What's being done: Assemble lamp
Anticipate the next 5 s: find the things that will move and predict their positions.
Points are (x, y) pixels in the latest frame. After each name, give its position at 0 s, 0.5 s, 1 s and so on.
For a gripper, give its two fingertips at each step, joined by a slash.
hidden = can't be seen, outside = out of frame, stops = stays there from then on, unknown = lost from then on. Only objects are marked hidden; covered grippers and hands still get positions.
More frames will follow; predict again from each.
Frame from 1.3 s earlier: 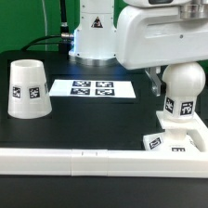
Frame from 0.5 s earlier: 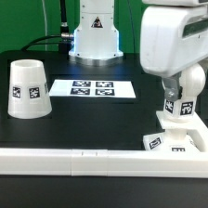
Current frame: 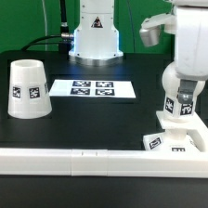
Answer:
gripper: (186, 99)/(183, 84) (193, 100)/(174, 83) (192, 98)/(170, 85) (191, 98)/(171, 85) (180, 98)/(178, 85) (176, 97)/(186, 86) (170, 94)/(193, 87) (162, 91)/(198, 90) (161, 89)/(201, 92) (162, 88)/(201, 93) (169, 86)/(199, 95)

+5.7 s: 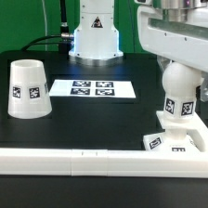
gripper: (174, 84)/(202, 96) (170, 82)/outside (166, 86)/outside (165, 90)/outside (168, 93)/(202, 82) (177, 94)/(189, 81) (190, 95)/(180, 82) (194, 96)/(166, 82) (190, 95)/(166, 84) (183, 95)/(168, 83) (174, 94)/(179, 83)

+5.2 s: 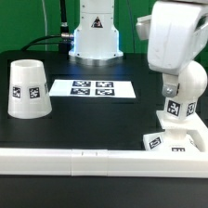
gripper: (172, 93)/(182, 83) (166, 91)/(189, 84) (160, 87)/(198, 85) (166, 86)/(206, 88) (171, 85)/outside (167, 84)/outside (159, 84)/(205, 83) (157, 83)/(202, 82) (118, 72)/(160, 69) (89, 71)/(130, 68) (67, 71)/(105, 67)

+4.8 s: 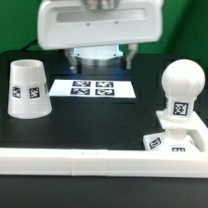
white lamp shade: (30, 89) (30, 89) (30, 89) (30, 89) (30, 89) (31, 88) (35, 87) (53, 84) (92, 61) (106, 50) (124, 38)
gripper: (87, 72)/(128, 69) (44, 62)/(80, 58) (42, 64)/(78, 60) (32, 61)/(68, 58) (29, 67)/(65, 63) (37, 71)/(59, 69) (47, 73)/(49, 72) (66, 72)/(68, 72) (105, 46)/(107, 45) (125, 35)/(127, 35) (137, 24)/(139, 24)

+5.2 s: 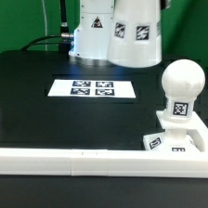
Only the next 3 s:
white lamp shade: (136, 29) (174, 12) (178, 38) (182, 64) (178, 78) (168, 85) (157, 90)
white lamp base: (174, 137) (174, 137) (173, 136) (173, 135) (169, 134) (162, 133) (153, 132)
gripper: (157, 10)/(159, 9) outside outside (206, 49)/outside (204, 60)/(206, 59) (195, 60)/outside (168, 34)/outside

